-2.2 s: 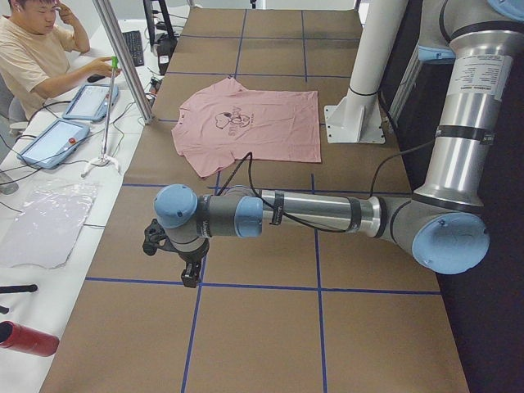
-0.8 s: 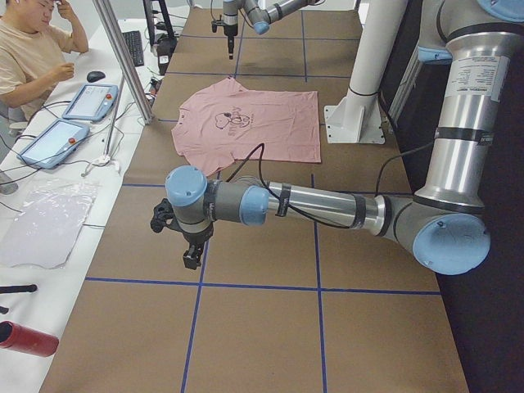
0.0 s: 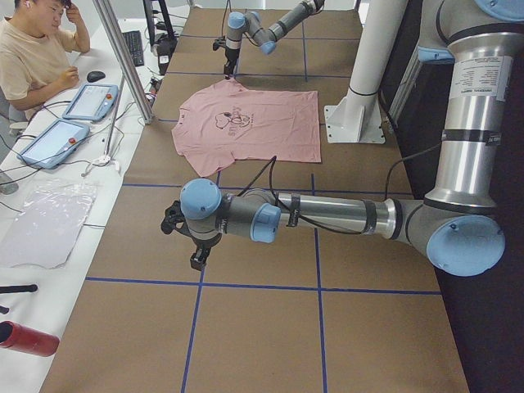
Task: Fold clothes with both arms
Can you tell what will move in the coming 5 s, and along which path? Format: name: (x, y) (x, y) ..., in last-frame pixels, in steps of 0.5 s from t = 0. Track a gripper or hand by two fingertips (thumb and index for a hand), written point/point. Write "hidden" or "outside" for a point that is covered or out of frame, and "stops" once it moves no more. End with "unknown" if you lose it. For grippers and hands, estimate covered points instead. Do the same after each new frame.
human hand on the right: (66, 11)/(65, 4) (66, 11)/(65, 4) (66, 12)/(64, 4) (65, 12)/(64, 5) (65, 13)/(64, 6) (65, 15)/(63, 7) (65, 17)/(61, 9) (64, 19)/(59, 11) (57, 32)/(55, 26) (45, 52)/(48, 51) (34, 70)/(42, 73)
robot's left gripper: (203, 263)/(216, 236) (204, 262)/(217, 235) (204, 262)/(217, 235) (206, 259)/(218, 232) (207, 237)/(217, 211) (208, 186)/(214, 166) (197, 174)/(202, 157) (198, 179)/(202, 165) (200, 178)/(202, 171) (205, 148)/(205, 148) (204, 130)/(204, 129)
robot's right gripper: (227, 81)/(231, 76) (229, 80)/(230, 80) (224, 84)/(224, 84) (213, 100)/(213, 99) (209, 107)/(213, 102) (205, 84)/(211, 78) (209, 71)/(214, 64) (210, 71)/(215, 65) stops

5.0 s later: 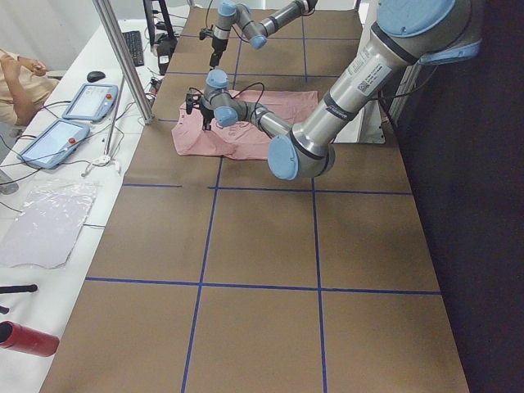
human hand on the right: (34, 70)/(43, 73) (33, 70)/(40, 73) (31, 70)/(37, 73) (30, 70)/(36, 72) (28, 68)/(35, 71) (32, 64)/(39, 65) (43, 55)/(50, 53) outside outside outside outside
robot's left gripper: (205, 130)/(205, 130) (202, 125)/(202, 121) (226, 119)/(227, 100) (228, 119)/(229, 101) (224, 122)/(224, 104) stops
robot's right gripper: (212, 74)/(216, 67) (212, 74)/(217, 68) (223, 81)/(229, 76) (267, 79)/(274, 75) (294, 83)/(302, 78) (306, 92)/(313, 86) (309, 94)/(315, 89) (313, 94)/(317, 90) stops

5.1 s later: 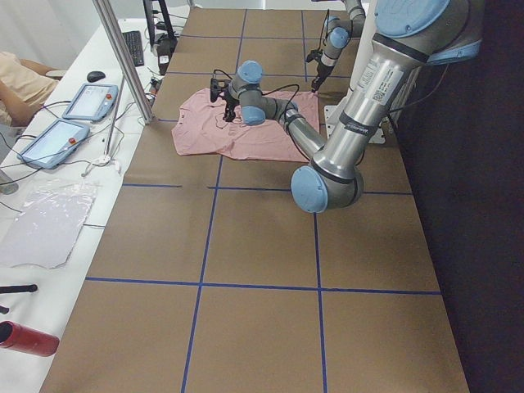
robot's left gripper: (224, 119)/(224, 101) (225, 119)/(224, 101) (225, 119)/(224, 101) (225, 119)/(224, 101) (245, 120)/(243, 101) (289, 138)/(284, 121) (311, 153)/(303, 139) (318, 162)/(310, 149) (319, 165)/(313, 155) (319, 164)/(315, 158) (320, 164)/(316, 158)

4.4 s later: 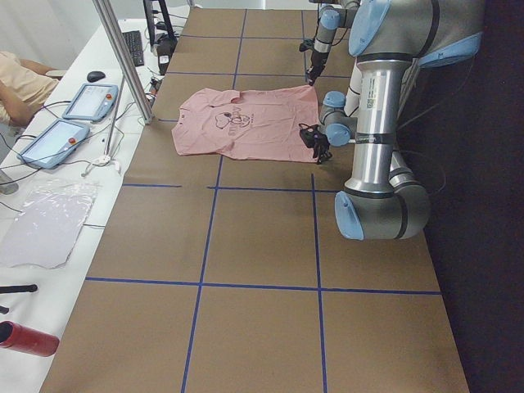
pink printed T-shirt: (248, 124) (248, 124) (248, 124) (248, 124) (247, 122) (242, 121) (230, 122) (218, 123) (215, 122) stops
robot's left gripper: (319, 164)/(315, 158) (320, 164)/(316, 158) (321, 164)/(317, 158) (320, 161)/(318, 159) (320, 148)/(320, 148) (313, 136)/(312, 136) (260, 122)/(260, 122) (212, 125)/(212, 125) (194, 135)/(194, 135) (190, 142)/(190, 142) (190, 147)/(190, 146)
robot's right gripper: (311, 86)/(311, 86) (311, 86)/(311, 86) (311, 86)/(311, 86) (311, 86)/(311, 86) (311, 84)/(311, 84) (302, 77)/(302, 77) (263, 75)/(263, 74) (221, 72)/(221, 72) (203, 76)/(204, 76) (201, 80)/(201, 80) (203, 86)/(204, 86)

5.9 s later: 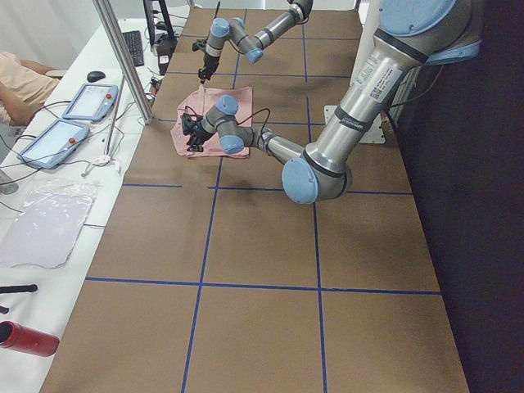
pink printed T-shirt: (214, 122) (214, 122) (214, 122) (214, 122) (214, 122) (214, 122) (229, 117) (259, 108) (281, 102) stops
robot's left gripper: (189, 151)/(189, 146) (190, 149)/(189, 143) (190, 147)/(190, 141) (190, 147)/(190, 140) (190, 147)/(190, 141) (190, 147)/(190, 141) (191, 144)/(190, 137) (203, 130)/(202, 123) (224, 119)/(223, 111) (250, 123)/(248, 114) (272, 132)/(268, 122)
robot's right gripper: (203, 85)/(208, 81) (229, 87)/(235, 83) (235, 88)/(241, 85) (243, 90)/(249, 86) (246, 92)/(250, 89) (248, 90)/(248, 90) (257, 82)/(258, 81) (297, 70)/(297, 69) (331, 76)/(331, 75) (307, 74)/(313, 69) (276, 62)/(285, 60)

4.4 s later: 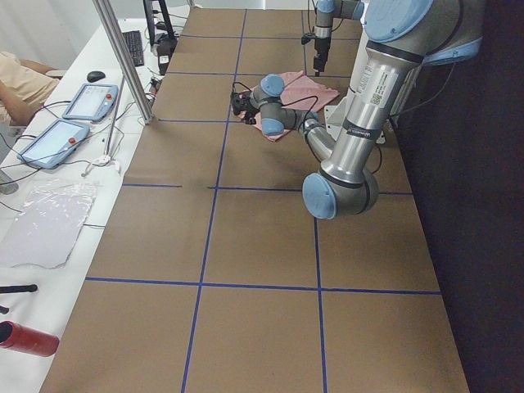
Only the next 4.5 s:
pink printed T-shirt: (283, 103) (283, 103) (283, 103) (283, 103) (283, 103) (281, 103) (272, 105) (251, 117) (242, 121) (233, 126)
robot's left gripper: (244, 121)/(243, 112) (269, 131)/(266, 121) (277, 135)/(273, 126) (277, 141)/(274, 132) (277, 140)/(273, 132) (273, 135)/(272, 134) (253, 132)/(253, 132) (201, 129)/(201, 128) (178, 132)/(177, 127) (189, 127)/(189, 118)
robot's right gripper: (315, 77)/(320, 72) (279, 62)/(288, 60) (271, 65)/(280, 62) (269, 68)/(278, 65) (269, 69)/(278, 66) (268, 69)/(278, 66) (267, 69)/(276, 67) (264, 69)/(274, 67) (262, 71)/(271, 70) (260, 90)/(271, 88)

